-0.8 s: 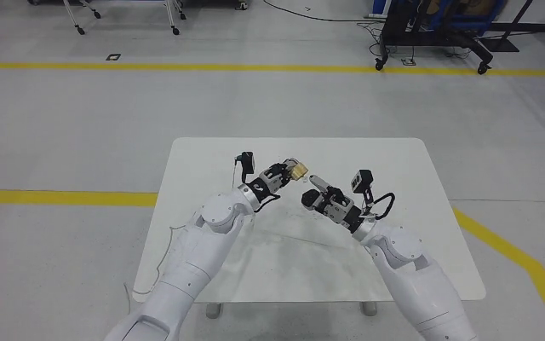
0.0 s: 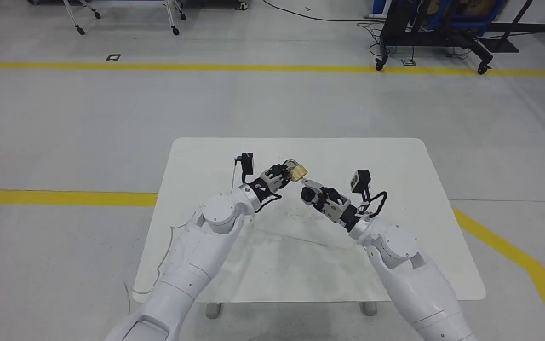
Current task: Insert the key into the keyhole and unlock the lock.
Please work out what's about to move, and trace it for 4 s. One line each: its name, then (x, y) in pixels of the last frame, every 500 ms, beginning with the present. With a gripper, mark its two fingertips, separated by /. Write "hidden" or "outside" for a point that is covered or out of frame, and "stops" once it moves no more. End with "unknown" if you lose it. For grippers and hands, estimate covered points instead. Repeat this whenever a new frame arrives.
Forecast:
brass padlock: (296, 171) (296, 171) (299, 173) (305, 175) (307, 177) (306, 180) (307, 190) (308, 212) (302, 212)
small key: (303, 180) (303, 180) (306, 181) (310, 183) (313, 185) (313, 188) (309, 203) (313, 222) (310, 220)
robot's left gripper: (297, 162)/(297, 162) (298, 161)/(298, 161) (301, 163)/(301, 163) (308, 168)/(308, 167) (310, 167)/(310, 167) (308, 166)/(308, 166) (312, 176)/(312, 175) (305, 205)/(306, 205) (292, 207)/(316, 191)
robot's right gripper: (306, 180)/(303, 189) (305, 178)/(303, 186) (304, 182)/(304, 182) (308, 183)/(308, 184) (311, 185)/(311, 185) (315, 182)/(312, 186) (375, 160)/(355, 185) (386, 160)/(366, 184) (386, 160)/(366, 184)

